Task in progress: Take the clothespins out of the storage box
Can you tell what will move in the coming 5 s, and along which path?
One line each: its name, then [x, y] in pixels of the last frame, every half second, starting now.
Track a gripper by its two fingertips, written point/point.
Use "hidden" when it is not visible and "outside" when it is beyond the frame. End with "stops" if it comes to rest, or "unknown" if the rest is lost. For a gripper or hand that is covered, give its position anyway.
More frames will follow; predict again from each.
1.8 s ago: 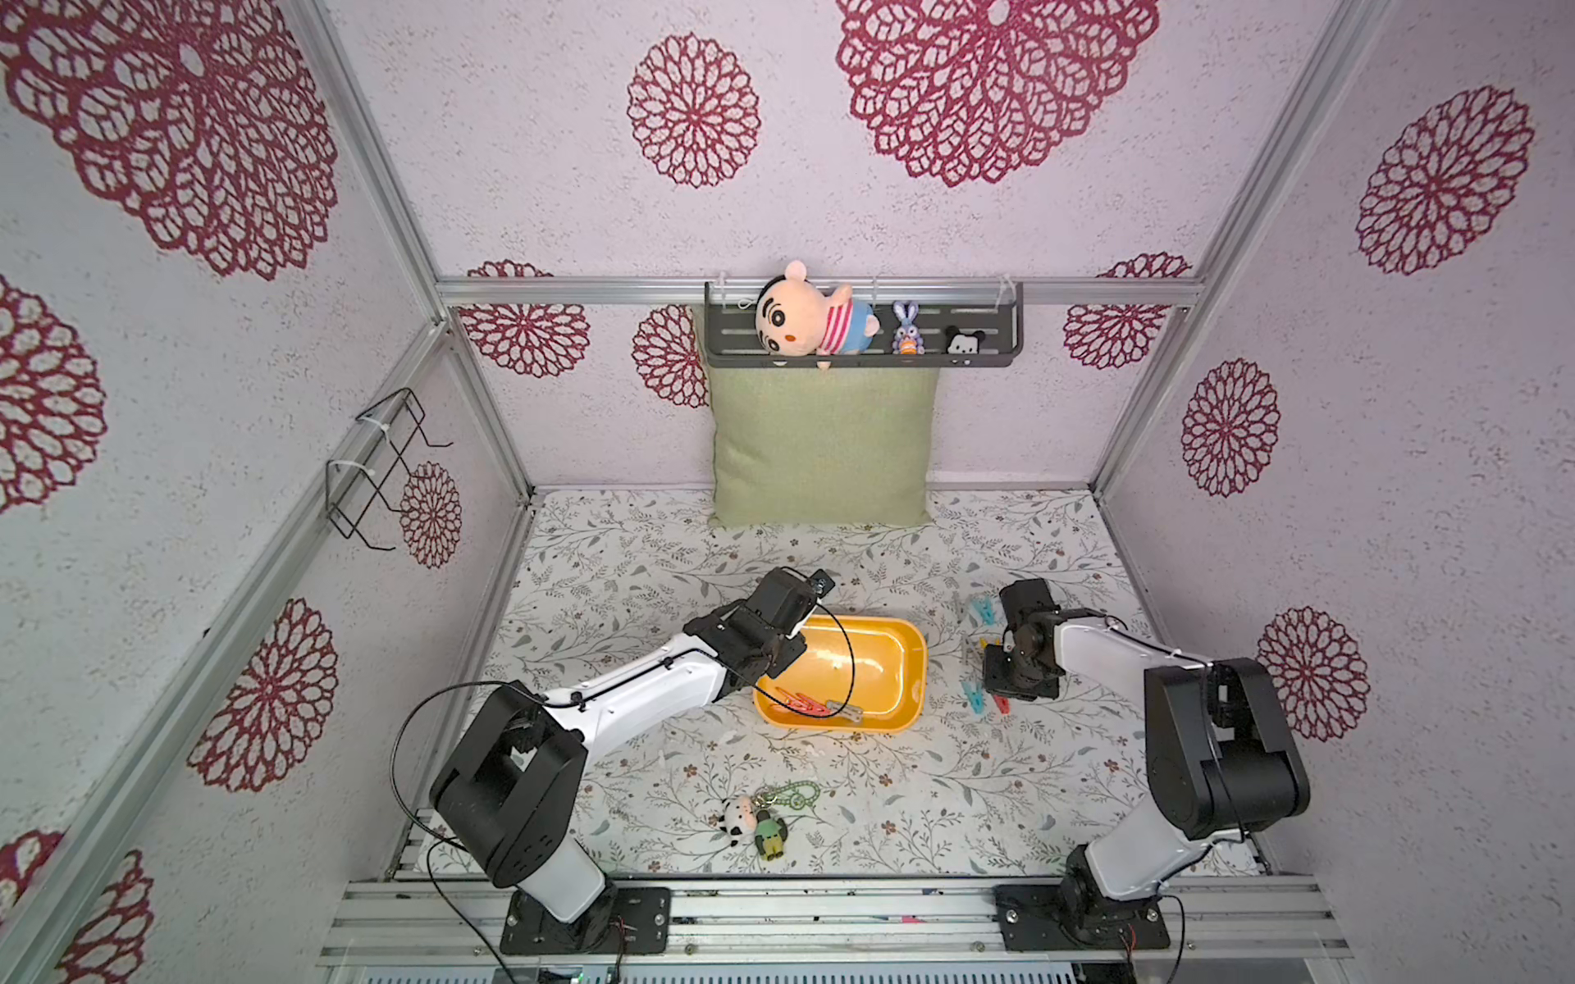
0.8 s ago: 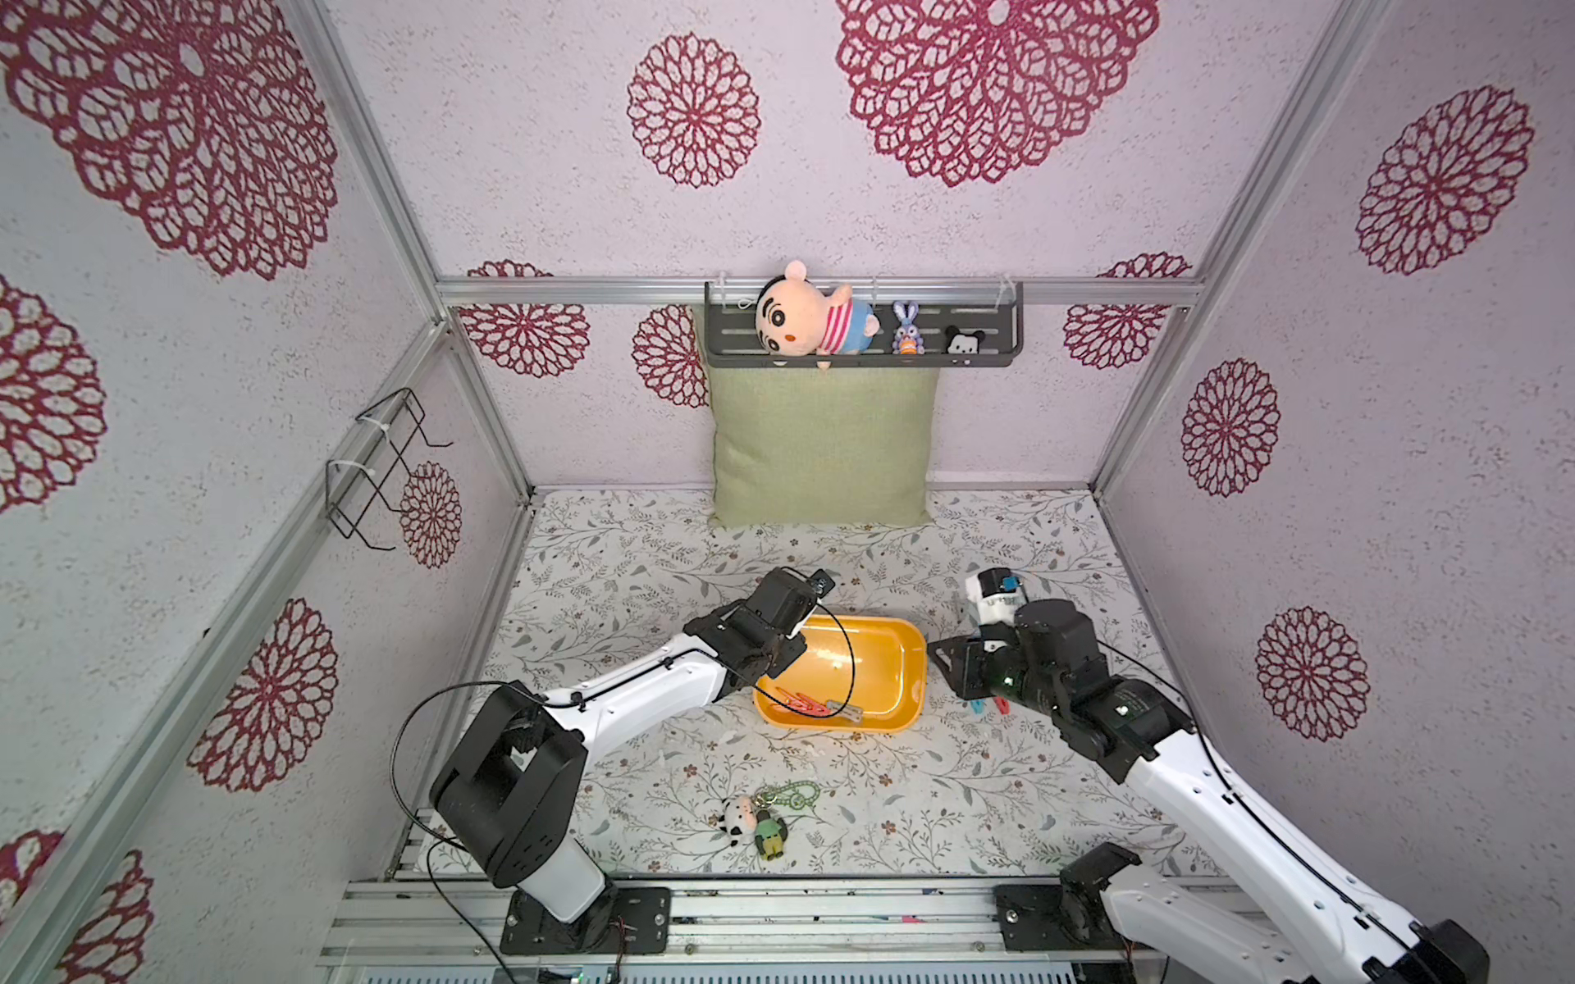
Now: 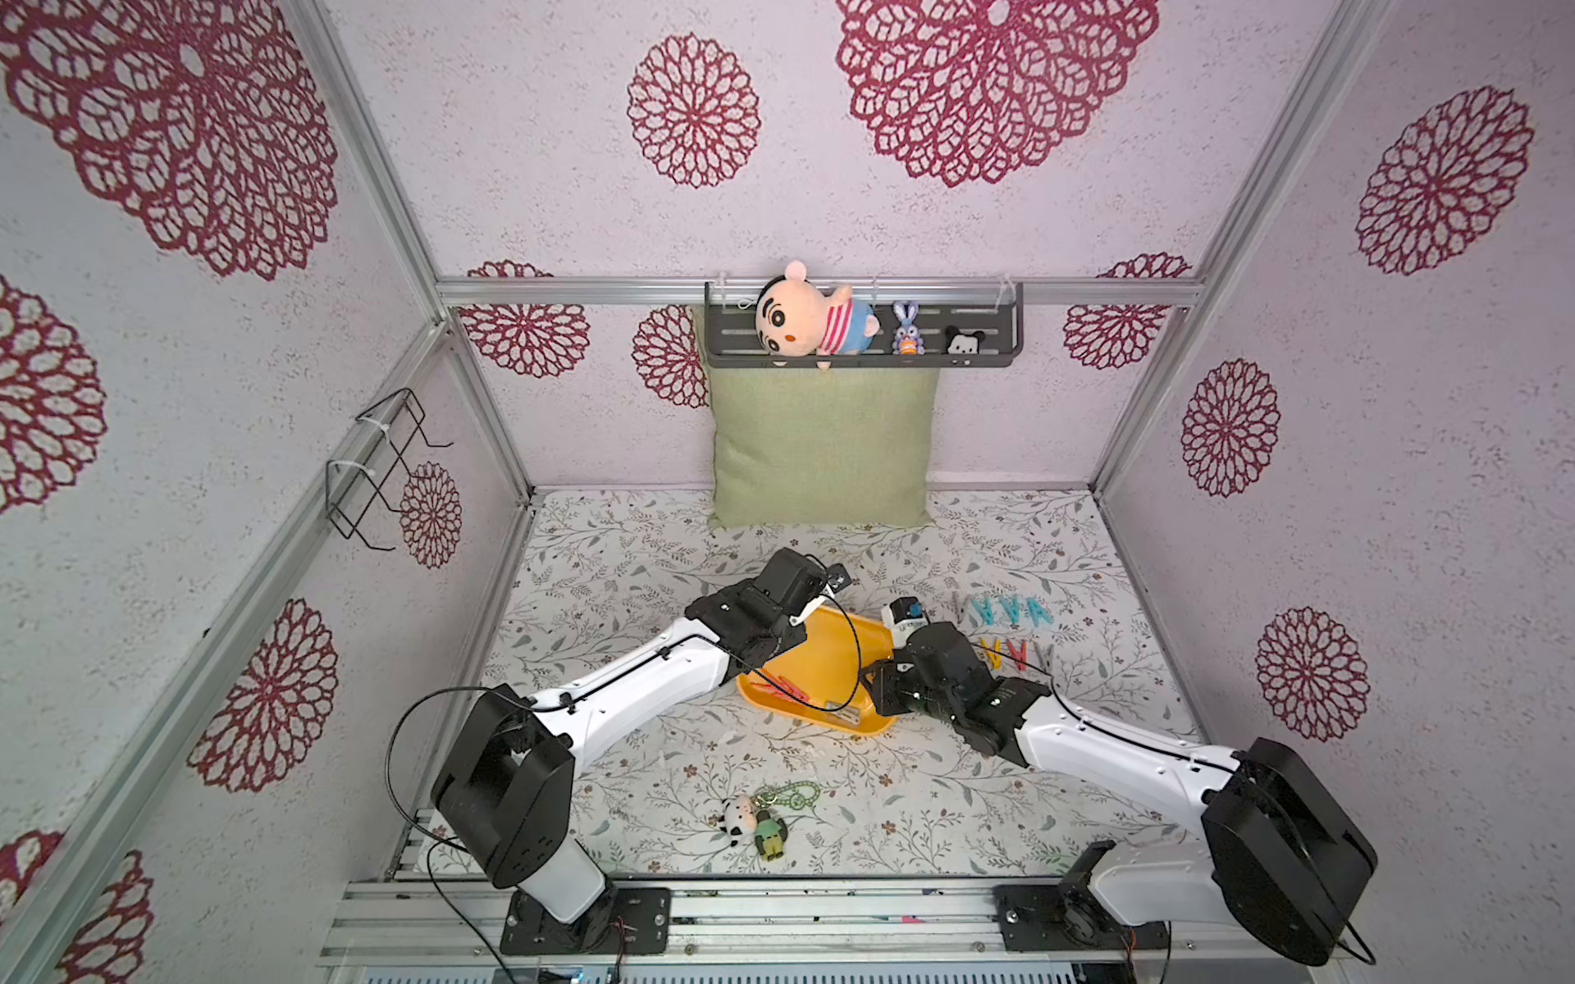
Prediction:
red clothespin: [783, 686] [800, 691] [837, 706] [842, 685] [842, 681] [842, 681] [842, 681] [845, 668] hidden hidden hidden
red clothespin: [802, 696] [815, 699] [847, 714] [851, 686] [851, 681] [851, 681] hidden hidden hidden hidden [864, 674]
grey clothespin: [844, 711] [847, 708] [866, 715] hidden hidden hidden hidden hidden hidden hidden [888, 674]
robot's right gripper: [860, 674]/[873, 673] [858, 678]/[871, 677] [859, 684]/[874, 683] [866, 691]/[882, 689] [854, 687]/[873, 683] [849, 686]/[869, 676] [855, 689]/[875, 678] [856, 681]/[866, 676] [862, 674]/[865, 672] [871, 666]/[873, 665] [905, 651]/[908, 651]

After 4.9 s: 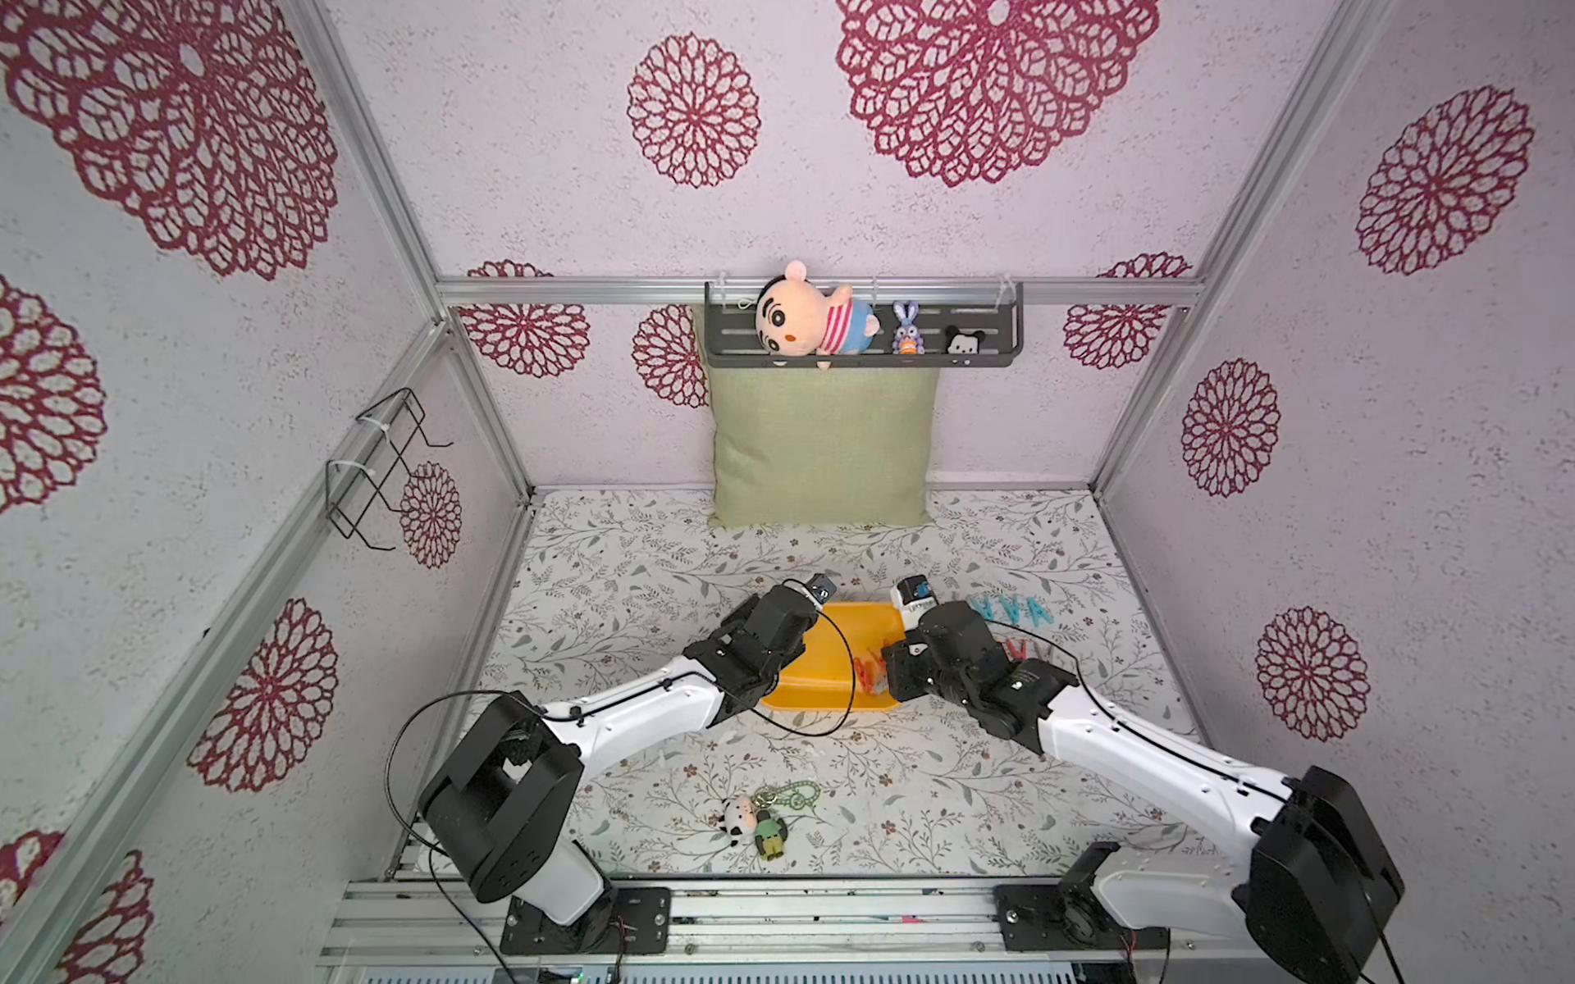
robot's right gripper: [885, 652]/[888, 652] [998, 661]/[1001, 662] [1040, 686]/[1044, 687] [1030, 699]/[1033, 699] [1029, 689]/[1032, 689] [1024, 677]/[1040, 681] [978, 621]/[995, 623] [881, 680]/[895, 678] [865, 674]/[881, 674] [857, 665]/[870, 665] [858, 662]/[869, 662]

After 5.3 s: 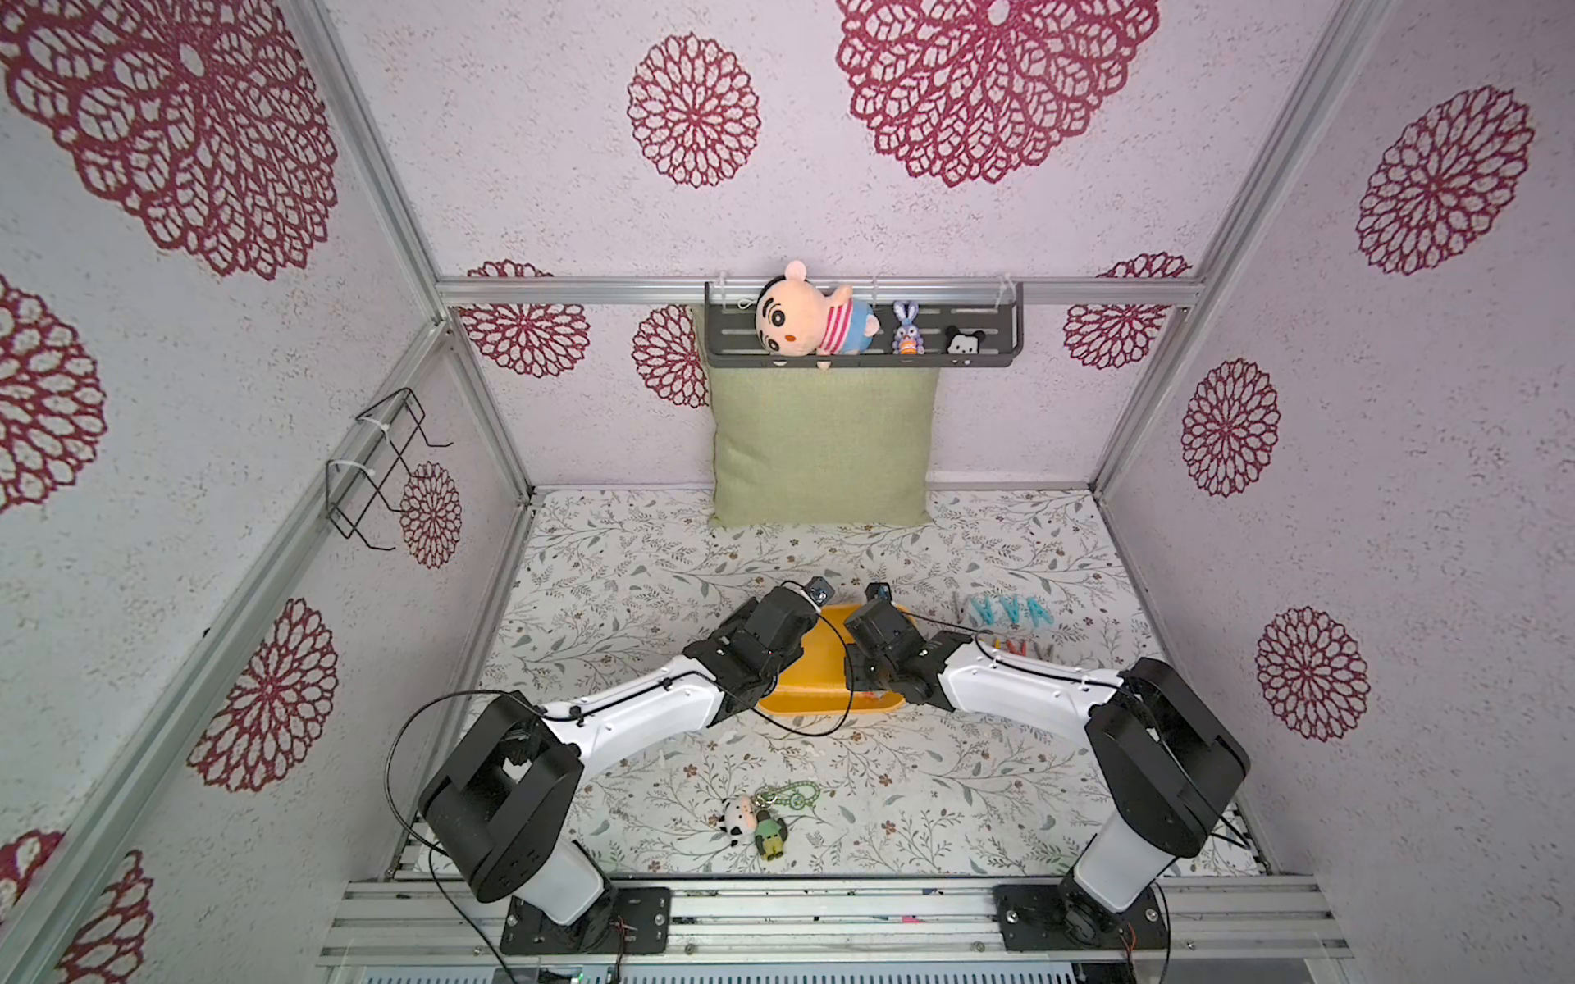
robot's right gripper: [856, 663]/[867, 662] [854, 664]/[867, 664] [856, 691]/[871, 690] [847, 689]/[867, 685] [842, 689]/[860, 682] [844, 685]/[860, 678] [853, 675]/[856, 674] [873, 662]/[876, 661] [970, 662]/[973, 663] [1068, 680]/[1072, 682] [1068, 691]/[1071, 692]

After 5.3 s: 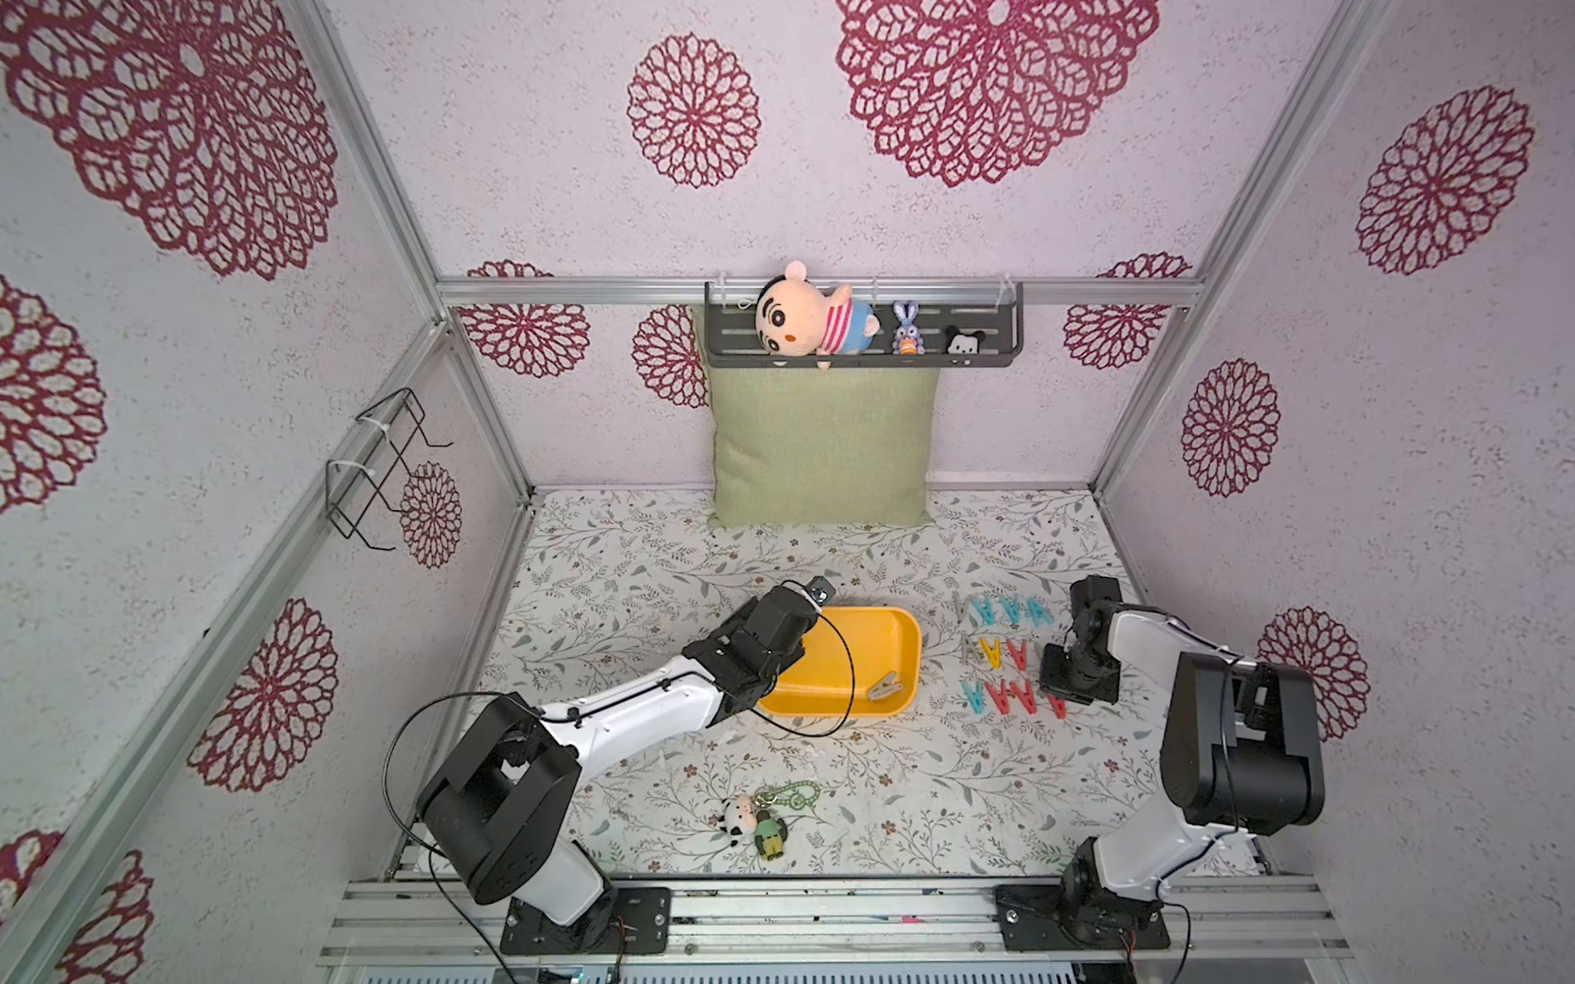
yellow storage box: [839, 659] [839, 659] [839, 659] [839, 659] [839, 659] [839, 659] [837, 664] [839, 676] [833, 693] [826, 704] [820, 698]
grey clothespin: [883, 686] [883, 686] [883, 686] [883, 686] [883, 686] hidden [879, 696] [883, 715] [876, 734] hidden [847, 684]
robot's left gripper: [767, 613]/[770, 617] [767, 613]/[770, 617] [767, 613]/[770, 617] [767, 613]/[770, 617] [767, 613]/[771, 616] [767, 613]/[771, 616] [765, 617]/[769, 621] [768, 626]/[771, 630] [771, 638]/[775, 641] [764, 667]/[767, 669] [754, 668]/[757, 669]
robot's right gripper: [1060, 694]/[1064, 695] [1060, 691]/[1063, 692] [1056, 689]/[1070, 692] [1031, 617]/[1051, 621] [886, 675]/[903, 674] [869, 684]/[887, 684] [866, 675]/[887, 676] [863, 680]/[884, 681] [895, 663]/[918, 667] [928, 664]/[950, 670] [925, 665]/[948, 671]

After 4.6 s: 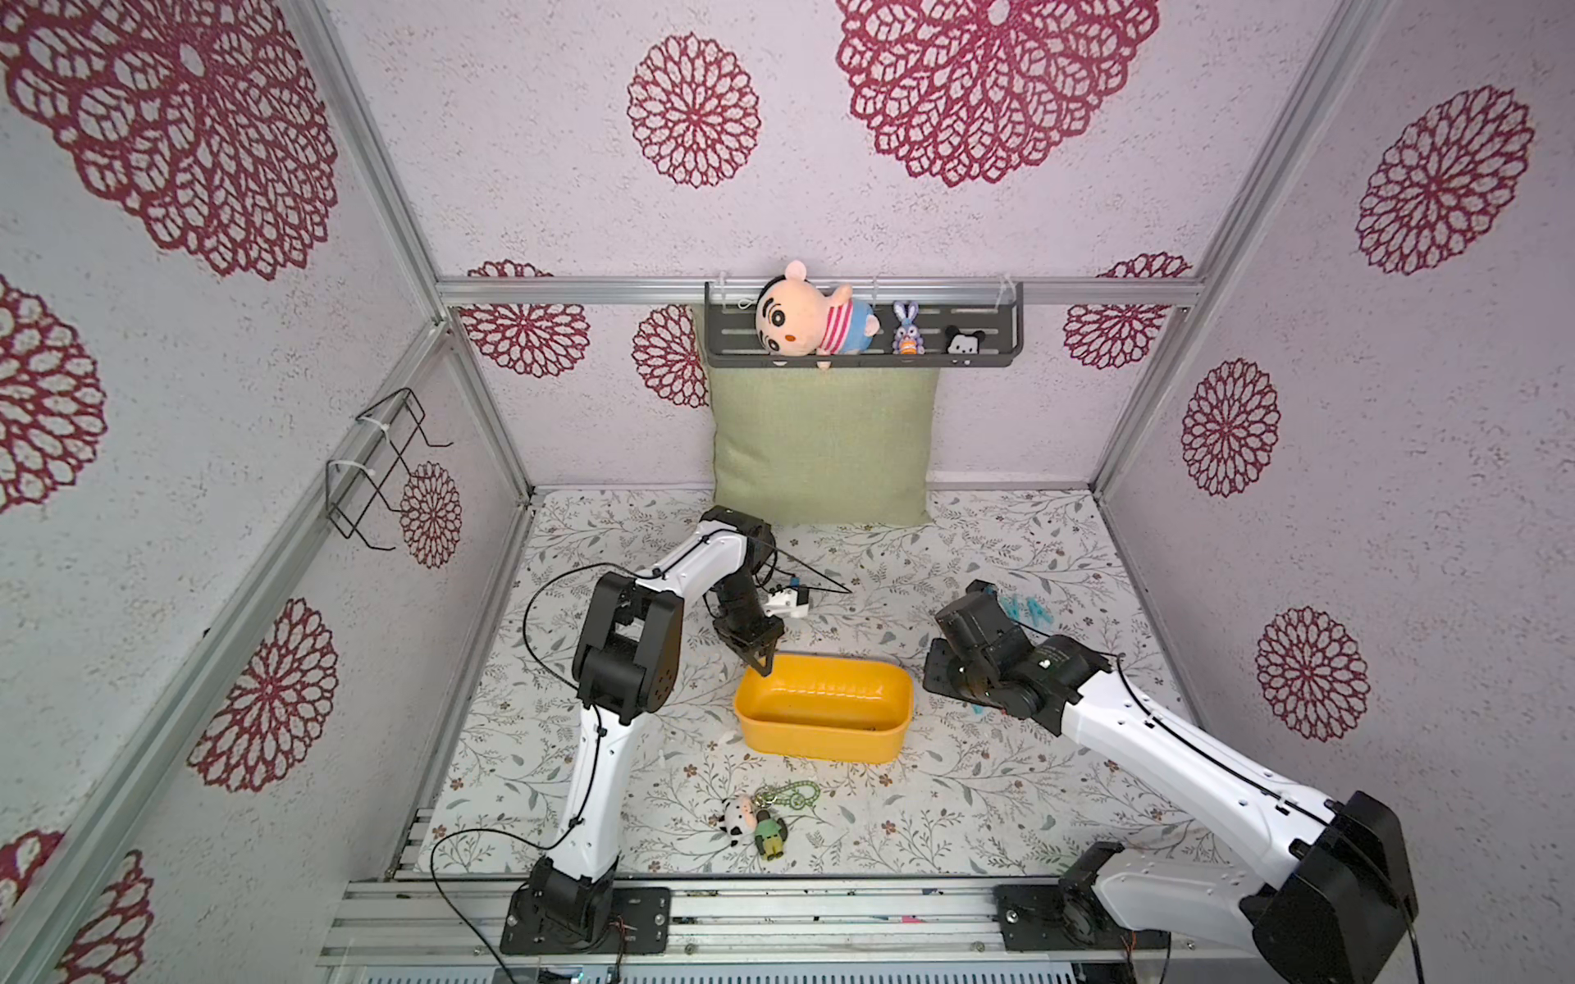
yellow storage box: [824, 706] [819, 696] [821, 677] stops
grey clothespin: hidden [847, 684] [847, 658] [847, 649] [847, 652] hidden hidden hidden hidden hidden hidden
robot's left gripper: [762, 674]/[765, 676] [753, 660]/[756, 662] [748, 640]/[752, 643] [742, 610]/[765, 625] [631, 533]/[693, 552] [598, 592]/[660, 596] [631, 594]/[688, 599] [644, 598]/[699, 606] stops
robot's right gripper: [927, 666]/[949, 672] [924, 664]/[947, 670] [915, 665]/[938, 671] [890, 668]/[912, 671] [851, 650]/[872, 646] [846, 660]/[865, 652] [847, 662]/[865, 653] [843, 665]/[861, 656] [844, 663]/[849, 661] [838, 660]/[841, 659] [864, 646]/[867, 646]

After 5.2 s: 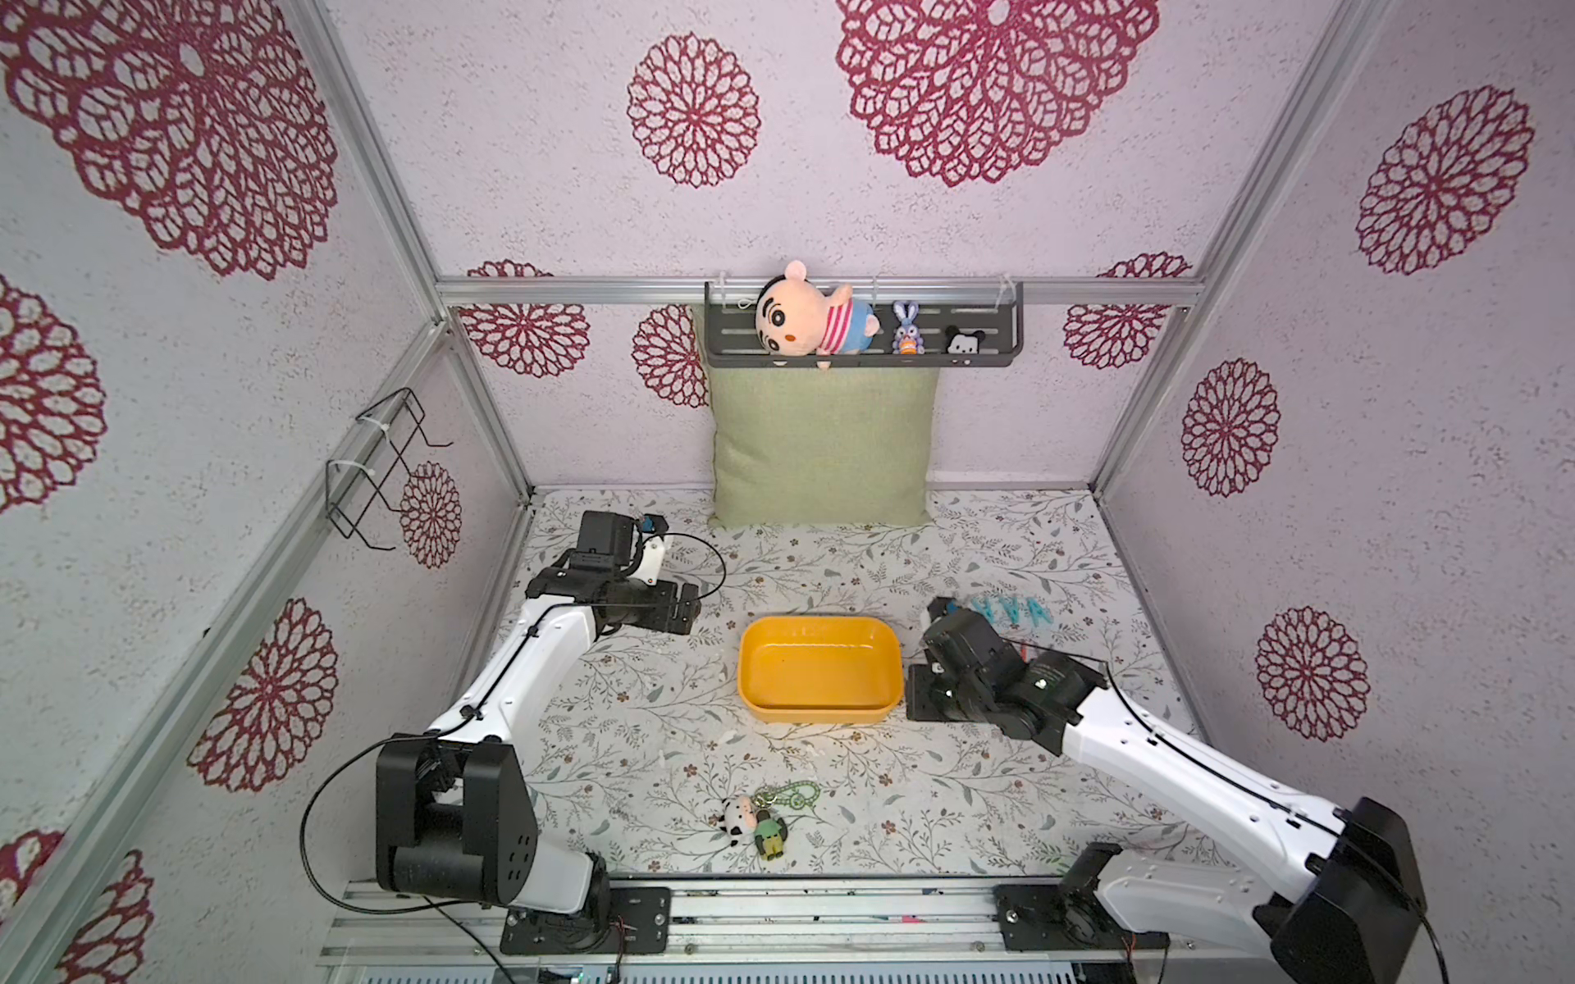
robot's left gripper: [642, 600]/[699, 609] [647, 600]/[703, 611] [646, 600]/[703, 611] [646, 600]/[703, 611] [646, 600]/[703, 611] [646, 600]/[703, 611] [647, 600]/[704, 612] [609, 595]/[669, 602] [519, 612]/[582, 597] [553, 639]/[611, 625] [545, 607]/[605, 593]
robot's right gripper: [907, 691]/[911, 691] [969, 767]/[972, 769] [976, 761]/[979, 763] [972, 757]/[975, 758] [973, 751]/[976, 752] [969, 748]/[984, 753] [959, 705]/[979, 712] [957, 613]/[1000, 621] [982, 597]/[1050, 600] [990, 629]/[1057, 628] [1002, 628]/[1064, 628]

